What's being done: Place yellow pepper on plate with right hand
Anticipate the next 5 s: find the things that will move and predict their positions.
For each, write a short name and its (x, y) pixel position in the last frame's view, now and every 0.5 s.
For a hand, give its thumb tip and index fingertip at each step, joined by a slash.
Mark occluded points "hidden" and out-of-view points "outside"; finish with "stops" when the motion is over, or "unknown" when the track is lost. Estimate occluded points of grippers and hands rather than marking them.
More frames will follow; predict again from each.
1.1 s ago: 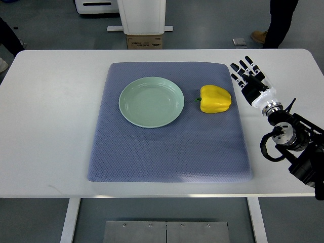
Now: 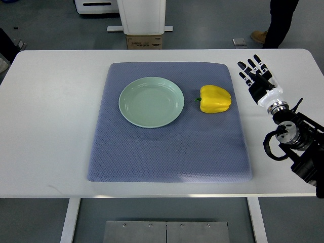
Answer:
right robot hand: (239, 63)/(255, 55) (238, 56)/(253, 41) (238, 60)/(251, 35) (239, 71)/(249, 35) (224, 89)/(220, 47) (220, 101)/(208, 59) (221, 106)/(205, 67) (222, 110)/(203, 74) (222, 112)/(202, 76) (217, 111)/(199, 83) (212, 108)/(197, 84)

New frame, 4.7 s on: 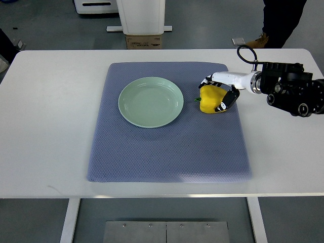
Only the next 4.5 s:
yellow bell pepper: (215, 99) (210, 95) (205, 91) (197, 87) (173, 86) (159, 92) (156, 100) (158, 104) stops
right robot hand: (215, 110)/(199, 87) (210, 106)/(195, 82) (205, 102)/(191, 77) (196, 99)/(183, 73) (173, 98)/(160, 71) (159, 103)/(146, 76) (155, 109)/(141, 75) (153, 100)/(146, 57) (162, 76)/(171, 39) (205, 56)/(222, 39)

